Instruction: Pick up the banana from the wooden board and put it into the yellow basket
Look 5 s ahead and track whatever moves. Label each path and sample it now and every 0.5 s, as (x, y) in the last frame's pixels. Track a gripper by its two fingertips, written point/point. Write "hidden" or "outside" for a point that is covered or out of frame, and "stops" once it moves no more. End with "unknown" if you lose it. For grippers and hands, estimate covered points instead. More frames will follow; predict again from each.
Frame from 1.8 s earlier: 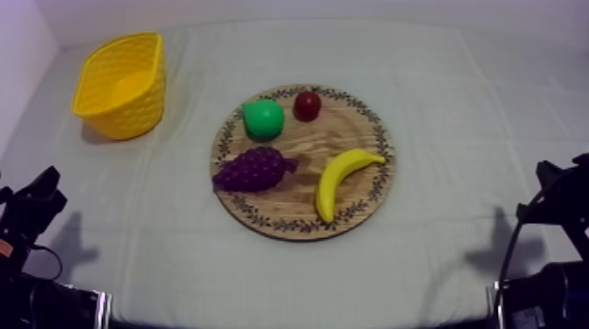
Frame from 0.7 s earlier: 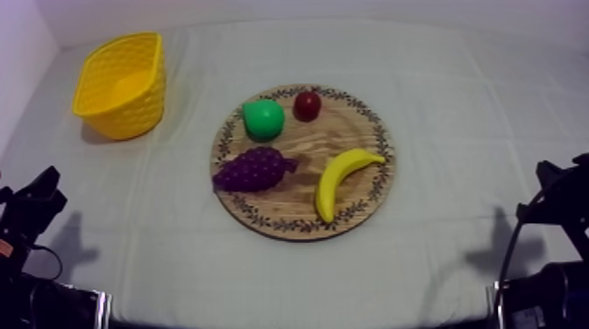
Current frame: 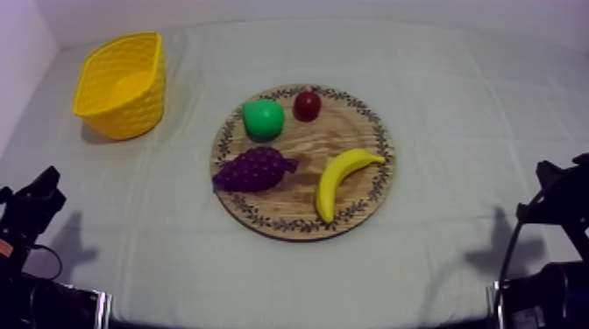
robot's left gripper: (56, 172)/(56, 172) (55, 173)/(58, 172) (42, 127)/(48, 126) outside outside (253, 73)/(258, 74) (265, 124)/(277, 127) (256, 116)/(301, 131) (275, 147)/(318, 164) (302, 163)/(345, 181) (303, 172)/(345, 189)

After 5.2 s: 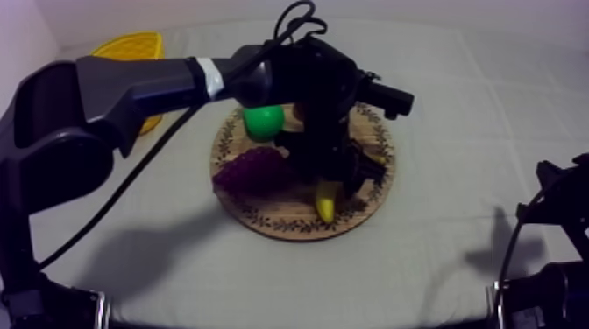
yellow banana: (342, 176) (346, 175) (330, 158) (238, 98) (146, 39) (103, 57) (109, 74) (130, 89) stops
robot's left gripper: (306, 175)/(347, 193) (317, 180)/(341, 190) (315, 159)/(338, 167) (226, 59)/(251, 62) (123, 48)/(144, 45) (99, 78)/(117, 73) (106, 90)/(123, 86) (105, 90)/(123, 85) (109, 64)/(113, 64) (84, 82)/(88, 82) (65, 158)/(66, 158)

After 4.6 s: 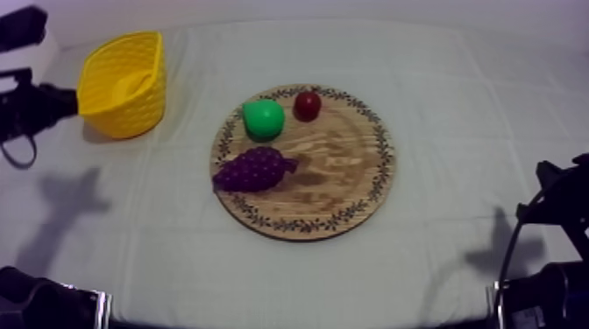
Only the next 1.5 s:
robot's left gripper: (73, 97)/(76, 97) (65, 169)/(65, 169) (64, 184)/(64, 184) (71, 175)/(71, 175)

